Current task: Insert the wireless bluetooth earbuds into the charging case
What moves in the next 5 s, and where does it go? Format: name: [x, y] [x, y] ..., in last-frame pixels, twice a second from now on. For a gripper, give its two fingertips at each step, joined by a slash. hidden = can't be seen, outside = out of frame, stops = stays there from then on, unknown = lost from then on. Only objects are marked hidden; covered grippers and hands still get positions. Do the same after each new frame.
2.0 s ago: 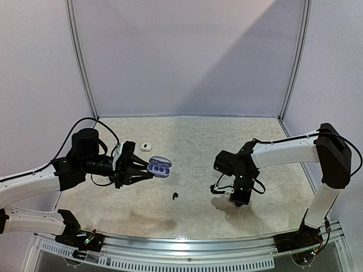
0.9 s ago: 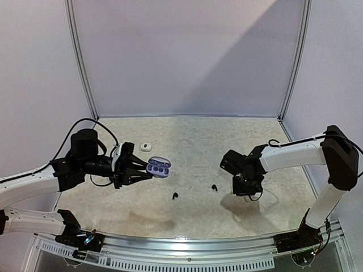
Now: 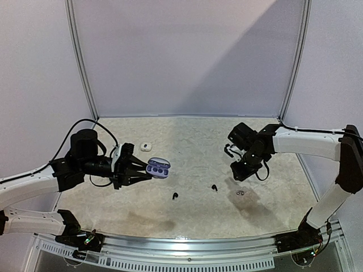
purple charging case: [158, 168] [157, 169] [157, 170] [157, 170] [157, 169] [156, 171] [155, 172] [155, 173] [155, 174] stops
shiny purple earbud: [240, 193] [241, 193] [242, 197] [243, 196] [244, 192] [239, 204] [233, 206] stops
robot's left gripper: [152, 169]/[151, 176] [151, 170]/[150, 177] [151, 171]/[150, 178] [151, 171]/[150, 178] [150, 170]/[150, 178] [149, 172]/[149, 179] [149, 173]/[148, 180] [149, 173]/[149, 180] [148, 175]/[148, 181] stops
robot's right gripper: [235, 179]/[241, 175] [240, 188]/[242, 183] [242, 196]/[244, 191] [246, 197]/[247, 195] [247, 192]/[249, 191] [242, 207]/[245, 207] [233, 208]/[239, 209] [231, 209]/[239, 209] [226, 191]/[231, 186] [231, 200]/[232, 194] [232, 203]/[233, 197]

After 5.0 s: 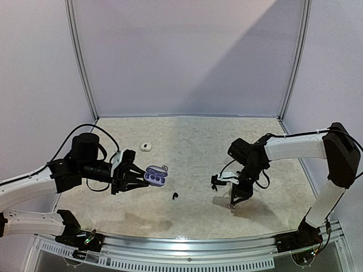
robot's right gripper: [232, 203]/[233, 197] [233, 209]/[233, 203] [233, 209]/[233, 204] [230, 211]/[231, 207] [229, 196]/[234, 191] [235, 197]/[242, 197] [227, 199]/[233, 199] [227, 203]/[233, 203] [229, 200]/[234, 201] [226, 204]/[231, 204] [224, 206]/[227, 206]

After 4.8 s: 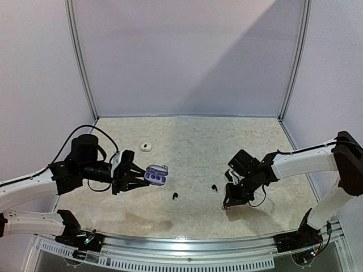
purple charging case: [156, 175] [156, 175] [155, 176] [155, 175] [154, 165] [151, 146] [149, 135] [149, 131] stops
shiny purple earbud: [225, 207] [226, 212] [226, 214] [226, 213] [212, 184] [184, 140] [164, 123] [155, 125] [154, 127] [152, 128] [153, 130]
robot's left gripper: [149, 176]/[149, 183] [149, 176]/[149, 183] [149, 177]/[148, 184] [149, 176]/[148, 183] [148, 170]/[149, 177] [145, 148]/[147, 154] [144, 138]/[147, 143] [144, 137]/[146, 141] stops
robot's right gripper: [224, 205]/[228, 205] [224, 210]/[228, 209] [224, 212]/[229, 212] [226, 213]/[229, 213] [220, 196]/[222, 196] [187, 130]/[190, 130] [160, 120]/[163, 118] [156, 123]/[159, 121] [154, 125]/[157, 123] [154, 127]/[157, 125] [152, 130]/[159, 126]

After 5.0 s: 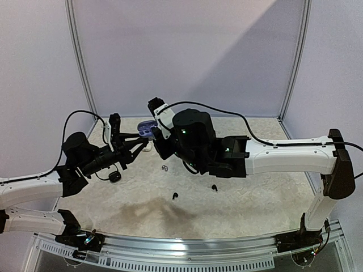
purple charging case: [149, 130] [150, 133] [151, 135] [153, 137] [158, 150] [158, 153] [158, 153] [158, 154] [158, 152] [153, 145] [141, 134]
shiny purple earbud: [153, 130] [154, 132] [156, 135] [158, 137] [162, 151] [163, 155] hidden hidden hidden [158, 147] [147, 135]
robot's left gripper: [144, 136]/[147, 140] [143, 136]/[146, 139] [143, 135]/[146, 139] [147, 141]/[149, 146] [152, 153]/[152, 159] [152, 156]/[153, 163] [152, 156]/[152, 162] [152, 157]/[153, 163] [152, 155]/[152, 161] [151, 151]/[152, 156] [139, 139]/[142, 142]
robot's right gripper: [152, 130]/[159, 126] [156, 137]/[163, 132] [170, 134]/[177, 130] [155, 120]/[160, 116] [159, 132]/[161, 127] [161, 155]/[162, 150] [160, 155]/[161, 148] [161, 154]/[162, 151] [163, 155]/[164, 151] [164, 149]/[167, 141] [180, 104]/[190, 95]

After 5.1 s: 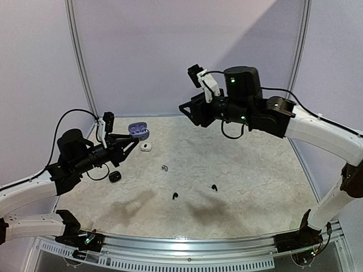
purple charging case: [138, 131] [130, 133] [130, 134] stops
shiny purple earbud: [143, 131] [134, 134] [135, 134] [136, 135] stops
shiny purple earbud: [164, 168] [164, 168] hidden hidden hidden hidden hidden [165, 215] [165, 215] [165, 215] [165, 218]
robot's left gripper: [134, 137]/[137, 140] [125, 139]/[129, 141] [126, 140]/[130, 143] stops
robot's right gripper: [180, 108]/[192, 101] [161, 152]/[176, 144] [159, 168]/[170, 161] [162, 169]/[167, 165] [165, 176]/[169, 173] [155, 199]/[158, 195] [163, 221]/[168, 211] [162, 205]/[168, 196] [163, 205]/[166, 198] [165, 213]/[167, 206] [165, 215]/[166, 209]

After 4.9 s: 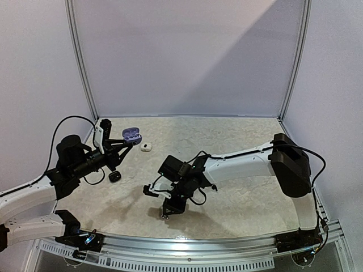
purple charging case: [132, 136] [132, 137] [132, 138] [132, 139] [133, 139] [133, 139] [140, 146] [145, 154] [146, 158] stops
shiny purple earbud: [137, 137] [137, 138] [137, 139] [137, 139] [137, 139] [138, 140] [145, 147] [150, 156] [151, 160] hidden [152, 160]
shiny purple earbud: [165, 217] [165, 223] [165, 230] [166, 235] [167, 236] [165, 235] [157, 164] [138, 146] [140, 151] [141, 158] [142, 159]
robot's left gripper: [127, 142]/[131, 145] [127, 143]/[131, 146] [127, 144]/[131, 146] [128, 144]/[131, 147] [128, 144]/[131, 147] [128, 145]/[132, 148] [134, 150]/[137, 154] [140, 156]/[140, 163] [141, 160]/[141, 167] stops
robot's right gripper: [165, 215]/[166, 208] [164, 223]/[166, 216] [165, 228]/[166, 222] [165, 234]/[165, 228] [167, 236]/[167, 233] [166, 233]/[166, 233] [161, 168]/[161, 168] [140, 144]/[140, 143] [144, 158]/[144, 157] [144, 162]/[145, 159] [145, 161]/[147, 153]

